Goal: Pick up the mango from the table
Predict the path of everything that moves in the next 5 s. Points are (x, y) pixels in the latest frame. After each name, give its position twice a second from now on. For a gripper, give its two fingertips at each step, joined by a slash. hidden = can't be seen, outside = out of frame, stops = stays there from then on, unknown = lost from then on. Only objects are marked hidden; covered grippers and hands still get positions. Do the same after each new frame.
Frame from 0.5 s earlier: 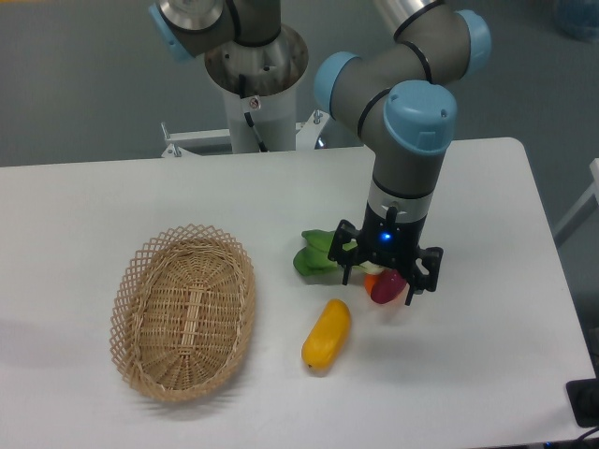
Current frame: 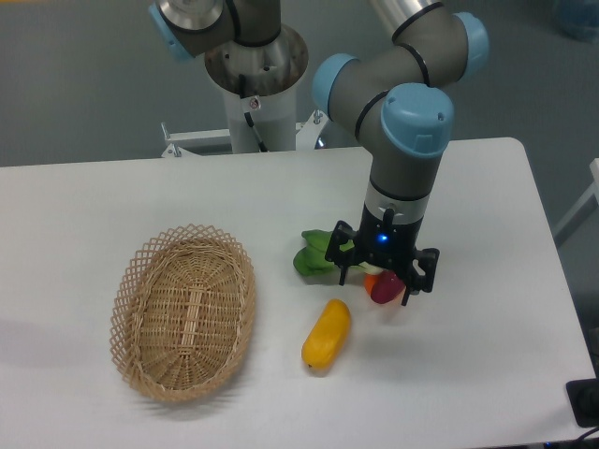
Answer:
yellow mango: (327, 334) (327, 334) (327, 334) (327, 334) (327, 334) (326, 334) (324, 335) (323, 339) (328, 351) (319, 341) (307, 325)
gripper: (403, 300)/(346, 282) (393, 313)/(336, 296) (370, 322)/(320, 304) (355, 335)/(307, 316) (345, 341)/(299, 321) (345, 343)/(300, 323) (340, 343)/(306, 328) (338, 344)/(313, 334) (348, 357)/(320, 350) (329, 340)/(296, 334) (319, 327)/(286, 320)

